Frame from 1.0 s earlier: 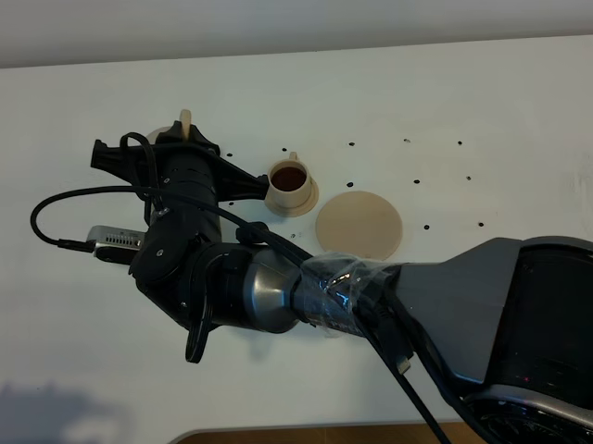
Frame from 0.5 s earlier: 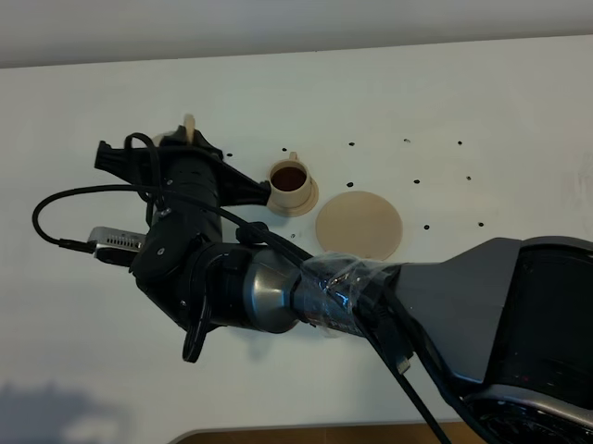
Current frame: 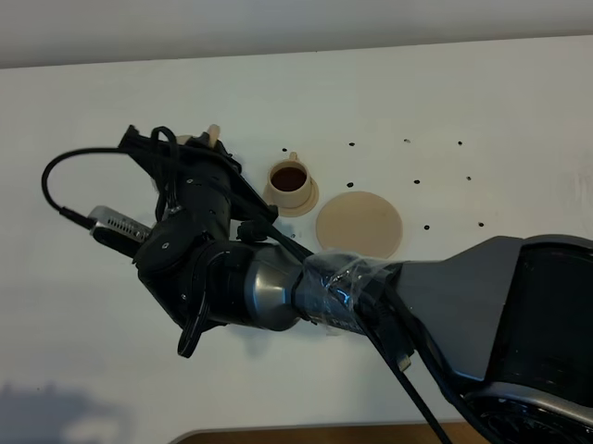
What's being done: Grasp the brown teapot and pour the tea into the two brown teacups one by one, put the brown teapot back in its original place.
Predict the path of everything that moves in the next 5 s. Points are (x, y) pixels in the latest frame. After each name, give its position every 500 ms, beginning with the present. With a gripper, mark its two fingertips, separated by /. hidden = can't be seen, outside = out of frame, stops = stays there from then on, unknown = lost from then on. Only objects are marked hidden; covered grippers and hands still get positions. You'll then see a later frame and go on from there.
brown teapot: (190, 172) (211, 186) (224, 211) (218, 249) (229, 239) (306, 205) (359, 210) (358, 212) (355, 216) stops
black robot gripper: (204, 134)/(220, 142) (239, 157)/(253, 165) (255, 214)/(263, 205) (248, 275)/(258, 265) (258, 267)/(268, 258) (334, 235)/(346, 225) (383, 241)/(395, 233) (381, 245)/(394, 236) (379, 249)/(392, 241) (380, 257)/(399, 246) (410, 283)/(447, 264)

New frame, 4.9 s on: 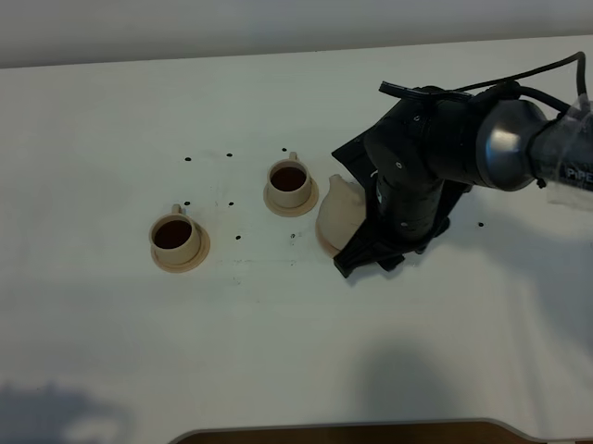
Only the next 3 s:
black robot gripper: (387, 269)/(422, 251) (482, 328)/(527, 307) outside outside outside outside outside

